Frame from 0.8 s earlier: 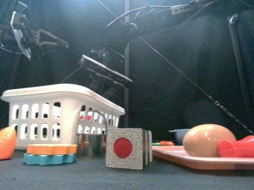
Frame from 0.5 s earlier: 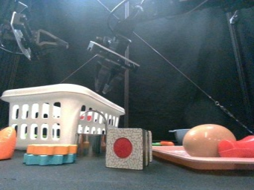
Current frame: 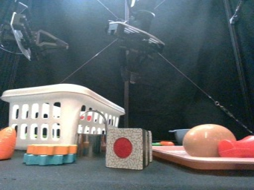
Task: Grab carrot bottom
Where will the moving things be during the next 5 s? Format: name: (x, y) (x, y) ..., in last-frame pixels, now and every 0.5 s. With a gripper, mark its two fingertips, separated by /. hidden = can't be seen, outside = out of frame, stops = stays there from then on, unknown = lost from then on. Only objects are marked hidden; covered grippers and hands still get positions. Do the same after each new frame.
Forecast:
left gripper: (68, 46)/(67, 48) (67, 47)/(66, 49) (64, 53)/(62, 55) (44, 46)/(36, 50) (42, 27)/(30, 31) (53, 31)/(45, 32) (37, 68)/(27, 67) (15, 109)/(0, 107) (12, 136)/(0, 134) (12, 154)/(0, 151) (9, 158)/(0, 155)
right gripper: (126, 81)/(133, 83) (159, 81)/(166, 82) (175, 87)/(181, 91) (185, 87)/(190, 93) (191, 88)/(195, 94) (196, 94)/(200, 99) (198, 95)/(203, 100) (198, 94)/(203, 99) (199, 96)/(203, 101) (200, 98)/(204, 103) (200, 98)/(204, 104)

